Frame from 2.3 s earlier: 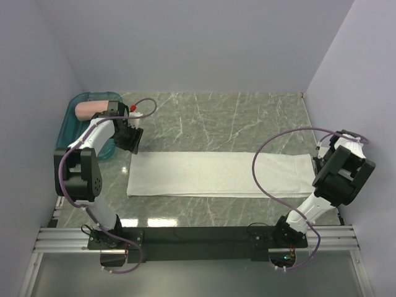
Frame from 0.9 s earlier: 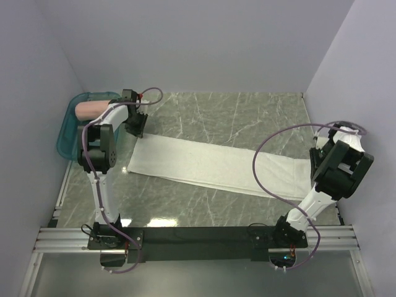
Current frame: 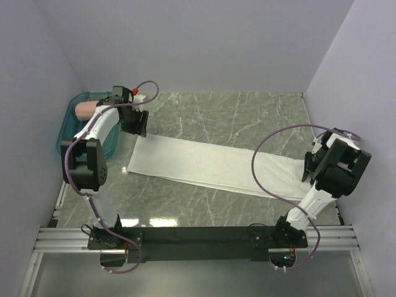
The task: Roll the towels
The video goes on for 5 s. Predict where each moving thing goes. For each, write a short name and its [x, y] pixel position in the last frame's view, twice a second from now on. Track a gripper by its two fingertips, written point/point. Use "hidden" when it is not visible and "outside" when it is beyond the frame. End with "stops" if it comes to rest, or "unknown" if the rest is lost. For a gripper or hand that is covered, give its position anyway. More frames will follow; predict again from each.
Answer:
white towel: [222, 168] [222, 168] [222, 168] [222, 166] [215, 164] [206, 164] [204, 163] [204, 163] [203, 162] [201, 157] [192, 156]
robot's left gripper: [136, 133]/[146, 136] [135, 131]/[145, 134] [135, 132]/[145, 134] [134, 131]/[144, 134] [128, 133]/[146, 135] [124, 131]/[142, 132] [123, 133]/[141, 134] [132, 141]/[140, 141] [151, 159]/[152, 159] [156, 130]/[160, 130] [155, 118]/[162, 120]
robot's right gripper: [303, 181]/[310, 184] [303, 181]/[313, 184] [305, 183]/[305, 183] [309, 167]/[309, 167] [265, 156]/[265, 156] [246, 158]/[246, 158] [240, 160]/[240, 160] [234, 150]/[241, 153] [254, 147]/[258, 147] [247, 168]/[251, 168] [234, 164]/[239, 163]

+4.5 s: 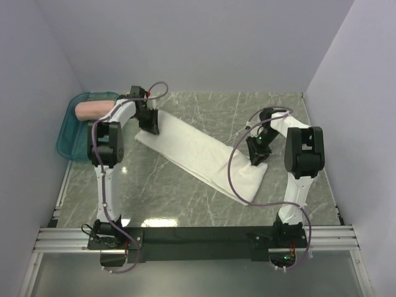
white towel: [201, 157] [192, 156] [194, 158] [189, 152] [189, 148] stops
robot's left gripper: [156, 134]/[159, 134] [154, 119]/[161, 120] [164, 135]/[168, 136] [179, 122]/[185, 124] [167, 107]/[181, 111] [170, 156]/[173, 158] [174, 178]/[176, 177] [174, 169]/[177, 170] [177, 186]/[180, 183] [153, 151]/[164, 169] [161, 176]/[164, 195]
robot's right gripper: [249, 166]/[253, 166] [234, 164]/[239, 163] [232, 175]/[233, 175] [213, 189]/[213, 189] [221, 162]/[224, 162] [199, 164]/[201, 163] [201, 169]/[203, 169] [202, 172]/[205, 171] [202, 181]/[205, 181] [208, 156]/[222, 147] [189, 171]/[198, 166]

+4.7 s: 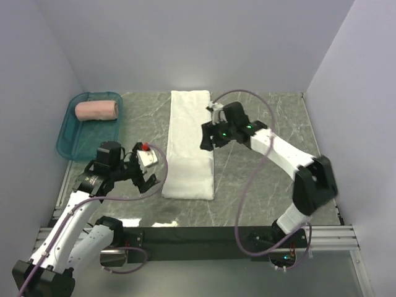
robot's left gripper: [151, 160]/[160, 181] [174, 188]/[172, 207] [182, 187]/[180, 201] [181, 206]/[181, 209] [181, 202]/[181, 204] [181, 201]/[181, 201] [181, 198]/[181, 199] [174, 196]/[175, 195] [162, 167]/[163, 169] [151, 175]/[153, 190] [169, 189]/[166, 204]
robot's right gripper: [200, 148]/[211, 143] [187, 180]/[191, 178] [189, 188]/[191, 187] [200, 170]/[208, 167] [223, 171]/[230, 158] [208, 208]/[208, 189] [197, 211]/[197, 195] [189, 200]/[189, 200] stops

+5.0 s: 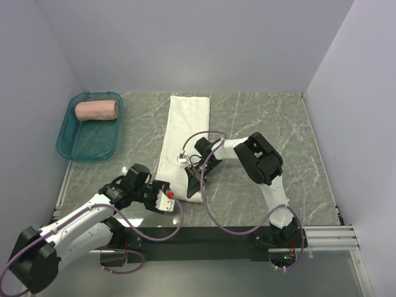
robot's left gripper: [169, 189]/[166, 204] [170, 196]/[169, 198] [173, 198]/[172, 200] [173, 196]/[174, 196] [174, 194]/[174, 195] [170, 188]/[171, 188] [154, 166]/[157, 174] [169, 189]/[167, 204] [172, 193]/[171, 195] [174, 191]/[174, 192] [174, 190]/[174, 190]
robot's right gripper: [188, 197]/[188, 197] [190, 196]/[192, 195] [216, 172]/[219, 167] [212, 196]/[213, 181] [190, 204]/[192, 193] [189, 192]/[189, 192] [188, 198]/[188, 198] [188, 199]/[188, 199] [188, 198]/[189, 198] [213, 163]/[217, 156] [202, 192]/[205, 179]

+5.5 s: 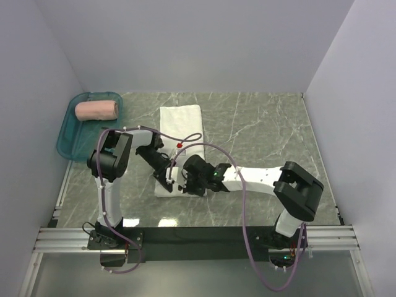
white towel: [181, 152] [178, 153] [176, 153] [176, 155] [178, 152] [178, 149] [177, 148] [177, 149] [173, 151] [170, 153] [170, 155]
robot's left gripper: [172, 191]/[172, 191] [157, 172]/[159, 175] [152, 175]/[155, 190] [162, 183]/[162, 196] [167, 185]/[167, 189] [167, 182]/[168, 184] [168, 179]/[168, 180] [166, 180]/[167, 181] [148, 154]/[153, 160] [155, 174]/[158, 190] [161, 174]/[162, 189]
robot's right gripper: [189, 193]/[190, 191] [181, 190]/[181, 190] [180, 191]/[180, 191] [181, 191]/[181, 191] [192, 174]/[195, 172] [216, 158]/[217, 157] [194, 185]/[197, 170] [186, 180]/[186, 180] [180, 182]/[180, 180] [179, 183]/[179, 182] [180, 187]/[180, 186]

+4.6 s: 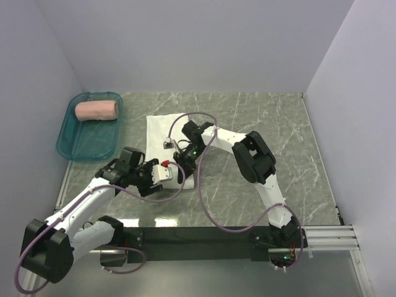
white towel: [170, 153] [170, 155] [172, 155] [173, 155] [171, 155] [171, 155] [170, 156] [170, 159] [171, 161] [173, 158] [174, 156]
robot's left gripper: [156, 174]/[158, 190] [161, 175]/[162, 190] [166, 183]/[165, 187] [166, 180]/[166, 183] [166, 181]/[166, 183] [165, 182]/[165, 184] [153, 162]/[155, 168] [143, 167]/[147, 183] [158, 173]/[159, 192] [165, 177]/[164, 182] [166, 173]/[166, 176]
robot's right gripper: [179, 184]/[179, 183] [180, 187]/[180, 186] [186, 183]/[188, 182] [213, 159]/[216, 156] [192, 192]/[193, 178] [183, 182]/[183, 181] [183, 180]/[183, 180] [180, 181]/[180, 181] [179, 184]/[179, 184] [186, 177]/[188, 175] [219, 156]/[222, 151]

